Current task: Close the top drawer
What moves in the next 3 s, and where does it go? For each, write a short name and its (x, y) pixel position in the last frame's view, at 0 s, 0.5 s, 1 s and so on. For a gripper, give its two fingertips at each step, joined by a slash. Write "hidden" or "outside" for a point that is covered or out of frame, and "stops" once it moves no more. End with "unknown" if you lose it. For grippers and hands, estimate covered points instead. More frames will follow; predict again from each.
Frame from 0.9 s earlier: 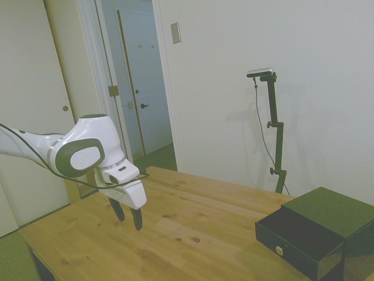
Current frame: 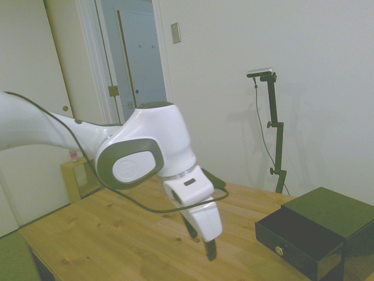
black top drawer with gold knob: (305, 238) (305, 238) (305, 238) (305, 238) (307, 236) (318, 228) (325, 224)
gripper: (210, 255)/(193, 235) (259, 251)/(236, 232) (260, 244)/(237, 226) (255, 239)/(244, 230) (268, 235)/(264, 233) (281, 224)/(281, 224) (299, 224)/(299, 224)

